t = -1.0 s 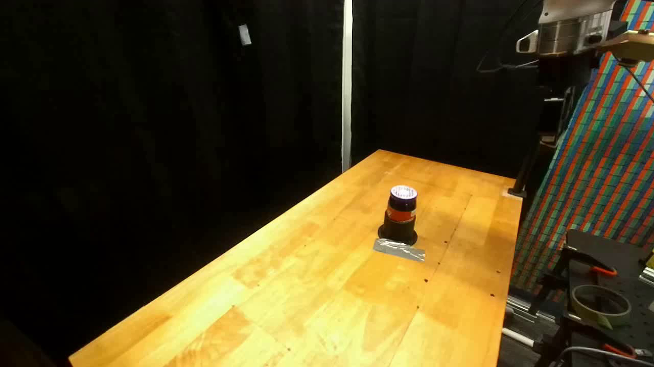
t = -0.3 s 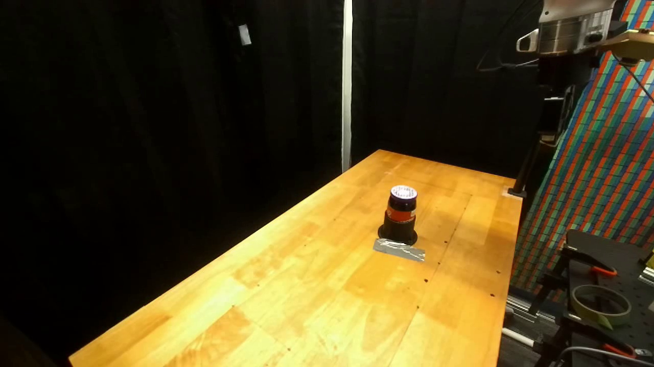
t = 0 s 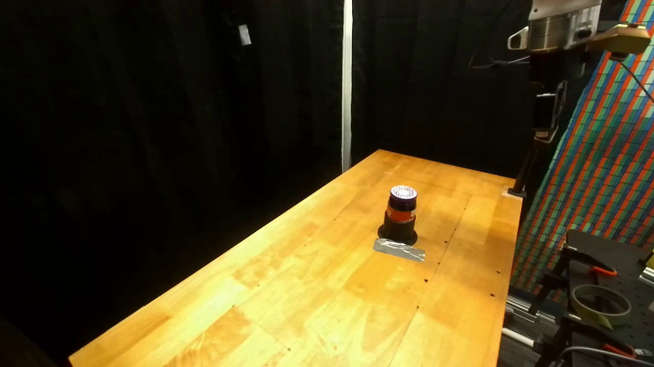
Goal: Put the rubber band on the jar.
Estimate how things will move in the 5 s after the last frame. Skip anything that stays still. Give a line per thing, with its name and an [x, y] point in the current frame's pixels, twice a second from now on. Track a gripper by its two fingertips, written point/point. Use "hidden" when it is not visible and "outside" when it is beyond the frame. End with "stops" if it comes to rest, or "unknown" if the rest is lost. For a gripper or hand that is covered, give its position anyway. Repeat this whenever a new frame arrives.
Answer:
thin rubber band: [550, 136] [498, 127] [445, 154] [423, 170] [401, 187] [397, 193] [405, 191] [409, 196] [413, 202] [416, 207] [415, 208]
gripper: [549, 131]/[542, 147] [500, 122]/[491, 138] [451, 148]/[438, 162] [419, 165]/[404, 182] [404, 181]/[387, 201] [407, 186]/[389, 206] [414, 181]/[399, 201] [421, 191]/[406, 210] [424, 194]/[408, 214] [432, 201]/[416, 217] [432, 213]/[427, 217]

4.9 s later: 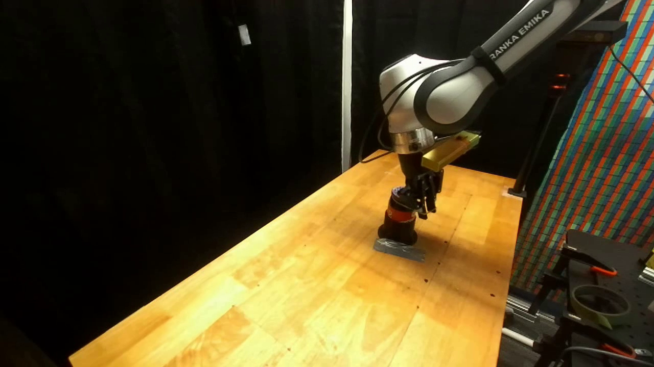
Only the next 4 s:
thin rubber band: [416, 209] [413, 207] [409, 203] [405, 204] stops
gripper: [432, 210]/[423, 217] [431, 212]/[428, 213] [430, 199]/[426, 200] [428, 197]/[424, 197] [425, 197]/[421, 197] [420, 199]/[417, 198] [416, 198]/[412, 197] [410, 202]/[406, 203] [406, 202]/[399, 204]

